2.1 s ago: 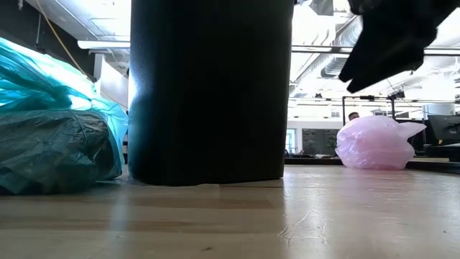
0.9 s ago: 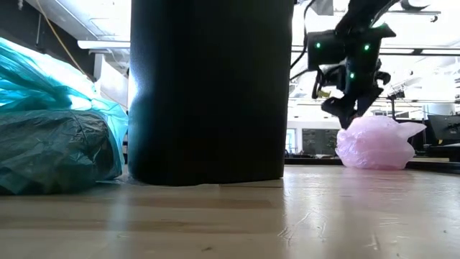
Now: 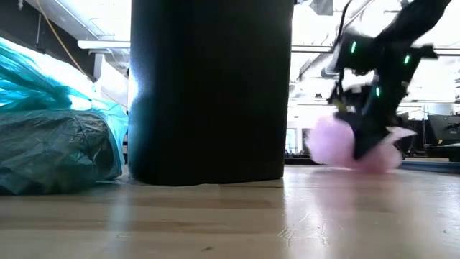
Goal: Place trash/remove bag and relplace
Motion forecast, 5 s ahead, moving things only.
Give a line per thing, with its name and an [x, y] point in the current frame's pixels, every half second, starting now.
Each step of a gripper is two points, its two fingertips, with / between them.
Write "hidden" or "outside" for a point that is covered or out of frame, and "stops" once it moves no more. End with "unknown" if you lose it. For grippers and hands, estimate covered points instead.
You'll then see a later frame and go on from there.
pink plastic bag: [354, 145] [323, 22] hidden hidden hidden hidden hidden hidden hidden hidden hidden
right gripper: [356, 160]/[364, 153] [315, 25]/[323, 21] outside outside outside outside outside outside outside outside outside

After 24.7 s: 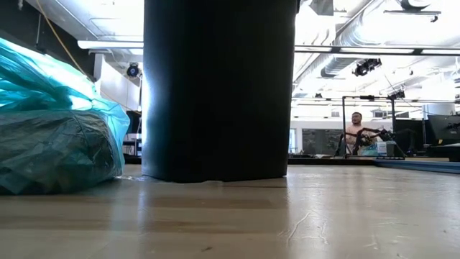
black trash bin: [218, 87] [218, 87] [218, 87] [218, 87] [218, 87] [215, 87] [208, 86] [207, 86] [207, 86] [209, 86] [225, 85]

